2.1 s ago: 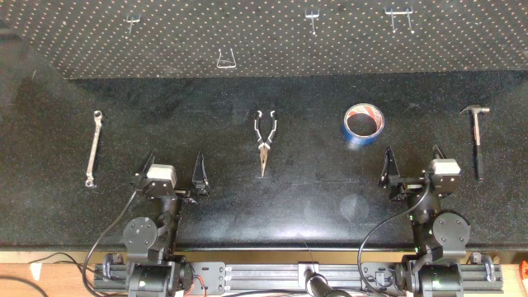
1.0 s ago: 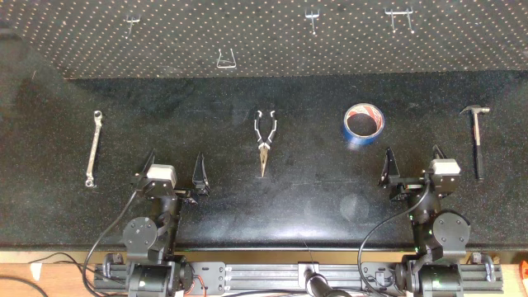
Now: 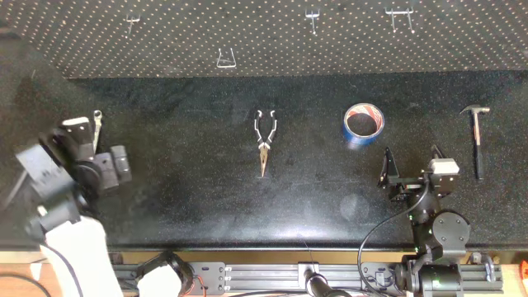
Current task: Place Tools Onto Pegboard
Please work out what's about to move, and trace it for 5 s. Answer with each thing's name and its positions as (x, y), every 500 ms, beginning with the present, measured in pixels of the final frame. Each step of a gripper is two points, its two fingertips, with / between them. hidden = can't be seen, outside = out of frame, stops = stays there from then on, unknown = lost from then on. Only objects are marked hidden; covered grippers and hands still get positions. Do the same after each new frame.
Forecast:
silver wrench: (94, 148) (94, 148) (94, 148) (114, 123) (139, 92) (134, 78) (138, 81) (143, 62) (148, 46) stops
left gripper: (76, 157)/(117, 150) (83, 154)/(108, 152) (90, 152)/(100, 152) (111, 128)/(118, 127) (136, 97)/(142, 97) (132, 83)/(138, 83) (135, 86)/(141, 85) (147, 109)/(176, 109) (170, 128)/(216, 128) (236, 131)/(273, 129) (248, 133)/(285, 131)

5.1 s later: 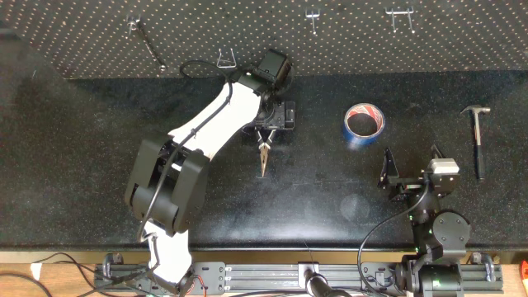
black and white pliers: (265, 141) (265, 141) (265, 141) (265, 142) (265, 142) hidden (224, 43) (223, 53) (223, 60) stops
left gripper: (248, 134)/(285, 132) (250, 134)/(283, 132) (253, 133)/(279, 132) (255, 133)/(277, 133) (233, 93)/(252, 92) (204, 32)/(222, 32) (213, 37)/(231, 37) (213, 47)/(230, 47) (210, 54)/(233, 54) (190, 61)/(235, 59) (136, 104)/(184, 100)

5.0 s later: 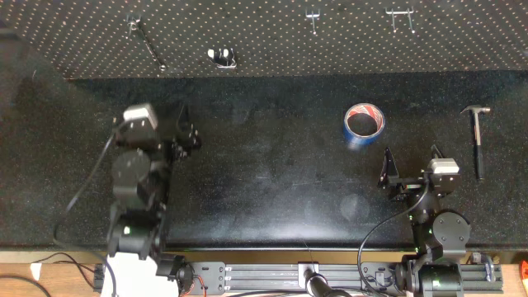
blue tape roll: (363, 125) (363, 125) (363, 125) (363, 125) (363, 125) (363, 125) (353, 108) (329, 68) (314, 42) (313, 37) (313, 32)
left gripper: (136, 104)/(184, 100) (144, 146)/(190, 138) (143, 153)/(189, 147) stops
right gripper: (388, 147)/(434, 144) (388, 147)/(434, 144) (388, 147)/(434, 144) (383, 148)/(429, 144) (359, 119)/(405, 115) (340, 123)/(381, 119) (332, 112)/(373, 109) (306, 75)/(349, 74) (290, 52)/(333, 53) (289, 50)/(330, 54) (287, 48)/(326, 54)

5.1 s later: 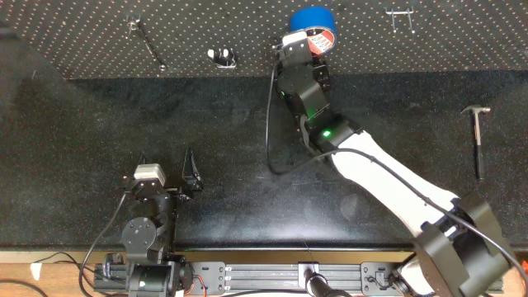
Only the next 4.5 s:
claw hammer: (477, 139) (477, 139) (477, 139) (475, 121) (469, 76) (431, 55) (403, 54) (398, 40) (396, 35) (397, 35)
right gripper: (287, 48)/(325, 54) (355, 87)/(387, 91) (424, 127)/(449, 127) (464, 133)/(483, 132) (461, 90)/(473, 90) (427, 71)/(434, 71) (401, 69)/(409, 70) (386, 110)/(414, 96) (379, 145)/(424, 135) (379, 150)/(426, 142)

